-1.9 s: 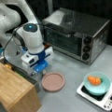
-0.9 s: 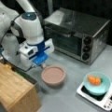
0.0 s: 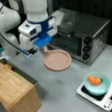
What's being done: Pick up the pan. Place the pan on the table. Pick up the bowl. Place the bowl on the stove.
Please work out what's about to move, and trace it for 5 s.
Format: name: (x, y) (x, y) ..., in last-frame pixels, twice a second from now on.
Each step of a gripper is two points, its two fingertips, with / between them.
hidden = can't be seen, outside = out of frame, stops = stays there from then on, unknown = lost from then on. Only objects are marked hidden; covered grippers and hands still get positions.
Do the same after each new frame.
pink pan with white handle: (56, 59) (60, 56) (64, 64) (67, 82) (74, 101) (77, 108) (82, 109) (87, 110) (87, 110) (85, 110) (82, 110)
robot gripper: (42, 53)/(46, 50) (44, 49)/(49, 47) (46, 55)/(50, 52) (45, 73)/(50, 69) (48, 92)/(53, 88) (53, 101)/(58, 97) (60, 103)/(65, 99) (67, 105)/(71, 101) (68, 106)/(72, 103) (66, 107)/(70, 103) (64, 107)/(68, 103)

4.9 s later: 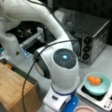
pink pan with white handle: (83, 110) (80, 110) (79, 110) (78, 110) (77, 110) stops
robot gripper: (64, 106)/(68, 103) (63, 107)/(67, 103) (61, 107)/(65, 104) (61, 107)/(65, 104) (58, 109)/(67, 102) (56, 109)/(68, 100) (55, 107)/(67, 97) (52, 101)/(65, 91) (47, 93)/(61, 82) (42, 84)/(57, 73) (40, 74)/(54, 64)

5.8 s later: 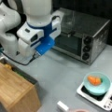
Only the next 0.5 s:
robot gripper: (36, 59)/(50, 50) (36, 52)/(50, 43)

